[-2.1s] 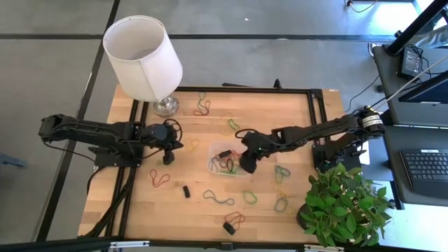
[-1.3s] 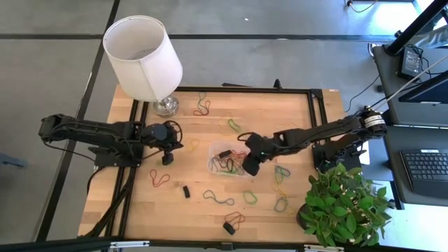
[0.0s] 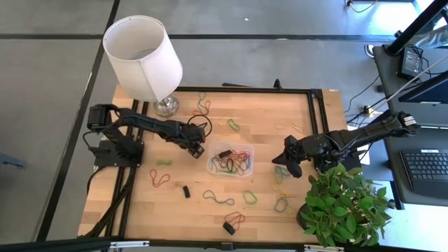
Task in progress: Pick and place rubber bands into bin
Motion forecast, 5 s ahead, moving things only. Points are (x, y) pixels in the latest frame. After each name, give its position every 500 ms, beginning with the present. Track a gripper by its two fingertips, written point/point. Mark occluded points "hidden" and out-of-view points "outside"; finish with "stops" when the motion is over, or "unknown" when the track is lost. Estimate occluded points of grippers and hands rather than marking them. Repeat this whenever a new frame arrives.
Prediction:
robot's left gripper: (188, 142)/(195, 149) (187, 145)/(191, 147) (196, 144)/(196, 144) (225, 136)/(225, 136) (231, 153)/(231, 153) (239, 152)/(240, 155) (235, 146)/(238, 153) (220, 146)/(221, 147) (211, 158)/(211, 158) (196, 169)/(196, 169) (184, 172)/(184, 172)
robot's right gripper: (272, 162)/(272, 162) (272, 163)/(272, 163) (273, 163)/(273, 163) (273, 163)/(273, 162) (273, 163)/(273, 162) (273, 163)/(273, 162) (273, 163)/(273, 162) (275, 163)/(275, 163) (283, 170)/(283, 170) (273, 182)/(273, 182) (269, 198)/(270, 197)

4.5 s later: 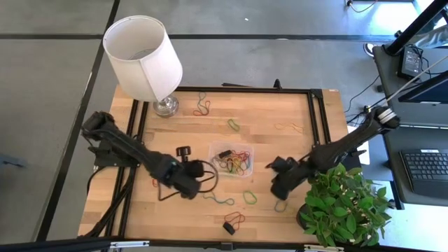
black rubber band: hidden hidden hidden (186, 191) (186, 191) hidden hidden hidden hidden (241, 156) (241, 156)
robot's left gripper: (196, 169)/(196, 169) (184, 172)/(184, 172) (180, 169)/(180, 171) (175, 169)/(177, 176) (188, 183)/(186, 189) (192, 192)/(188, 196) (190, 196)/(190, 196) (228, 156)/(228, 157) (244, 151)/(244, 153) (241, 147)/(242, 154) (216, 151)/(216, 152)
robot's right gripper: (273, 182)/(273, 182) (269, 198)/(270, 197) (266, 201)/(266, 201) (265, 202)/(265, 201) (261, 199)/(262, 198) (260, 197)/(260, 197) (260, 198)/(260, 197) (265, 191)/(265, 190) (271, 187)/(271, 186) (272, 187)/(272, 186) (260, 181)/(260, 181)

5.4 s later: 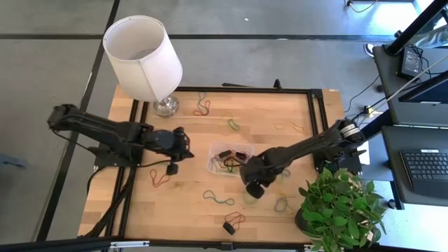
blue-grey rubber band: (281, 204) (281, 204) (281, 204) (281, 204) (280, 206) hidden hidden hidden hidden hidden (233, 161)
robot's left gripper: (194, 156)/(194, 157) (189, 159)/(189, 159) (188, 163)/(188, 163) (189, 160)/(189, 161) (190, 158)/(190, 158) (188, 162)/(188, 163) (188, 162)/(188, 162) (187, 162)/(187, 162) (187, 161)/(187, 161) (192, 155)/(192, 155) (183, 160)/(183, 160)
robot's right gripper: (264, 183)/(264, 183) (277, 199)/(280, 196) (281, 202)/(284, 198) (280, 203)/(284, 199) (280, 204)/(280, 204) (259, 186)/(259, 186) (232, 158)/(232, 158) (235, 160)/(236, 159) (235, 165)/(239, 159) (239, 151)/(241, 143) (268, 144)/(271, 139)

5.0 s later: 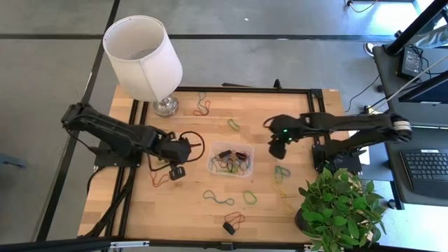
robot's left gripper: (183, 160)/(183, 160) (165, 169)/(170, 174) (153, 179)/(164, 183) (150, 186)/(161, 188) (154, 186)/(156, 187) (156, 183)/(156, 183) (156, 178)/(156, 178) (153, 175)/(160, 176) (148, 175)/(159, 177) (155, 177)/(157, 177) (169, 172)/(169, 172)

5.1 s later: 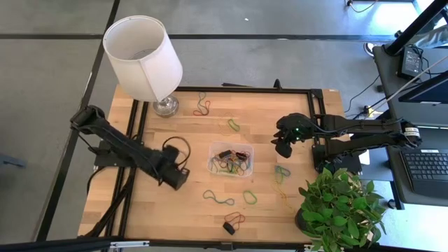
red rubber band: hidden (197, 148) (207, 154) (218, 160) (222, 164) stops
robot's left gripper: (174, 167)/(174, 167) (207, 134)/(207, 134) (224, 149)/(224, 149) (211, 158)/(211, 158) (217, 162)/(217, 162) (217, 164)/(217, 167) (213, 146)/(213, 150) (208, 141)/(208, 141) (196, 143)/(196, 143) (188, 135)/(188, 135) (187, 132)/(187, 132)
robot's right gripper: (271, 142)/(274, 137) (271, 142)/(273, 136) (271, 142)/(273, 136) (271, 142)/(273, 136) (270, 142)/(273, 136) (270, 142)/(273, 136) (270, 141)/(273, 136) (267, 139)/(269, 134) (242, 127)/(245, 121) (233, 128)/(237, 124) (235, 129)/(239, 126)

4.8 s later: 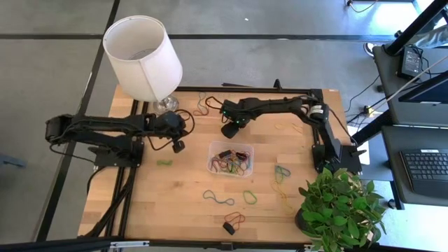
robot's left gripper: (187, 133)/(187, 133) (187, 131)/(187, 131) (188, 133)/(188, 133) (192, 143)/(192, 143) (192, 148)/(192, 148) (192, 151)/(192, 151) (196, 142)/(196, 142) (207, 111)/(209, 118) (203, 107)/(206, 114) (199, 103)/(204, 109) (202, 102)/(206, 107)
robot's right gripper: (233, 129)/(237, 125) (238, 129)/(238, 129) (241, 129)/(241, 129) (228, 152)/(228, 152) (222, 155)/(223, 154) (219, 155)/(223, 151) (230, 149)/(233, 144) (248, 136)/(252, 131) (260, 135)/(263, 133) stops

